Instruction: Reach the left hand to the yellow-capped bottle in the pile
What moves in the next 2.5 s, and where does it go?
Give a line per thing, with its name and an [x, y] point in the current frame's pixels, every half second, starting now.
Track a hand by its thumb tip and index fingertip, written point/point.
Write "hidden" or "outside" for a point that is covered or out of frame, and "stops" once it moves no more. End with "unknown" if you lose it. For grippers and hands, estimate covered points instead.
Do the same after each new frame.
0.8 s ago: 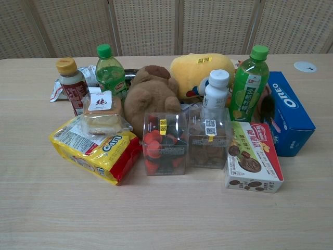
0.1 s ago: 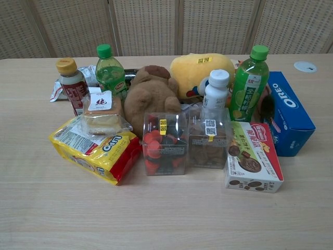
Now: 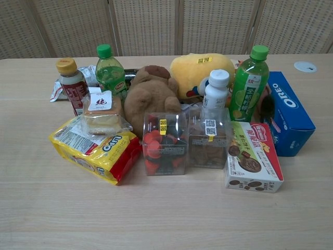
yellow-capped bottle with dark red label: [76, 92] [76, 92] [76, 92] [80, 91] [70, 84] [38, 39]
bread in clear wrapper: [104, 114] [104, 114] [104, 114] [103, 113] [99, 107] [97, 111]
silver snack bag: [76, 83] [76, 83] [76, 83] [82, 80] [82, 80] [79, 81]
dark drink bottle: [128, 78] [128, 78] [128, 78] [132, 74] [133, 72] [131, 69]
left robot hand: outside [15, 99]/[24, 58] [67, 103]/[60, 65] [88, 103]/[85, 71] [89, 82]/[86, 71] [57, 36]/[59, 25]

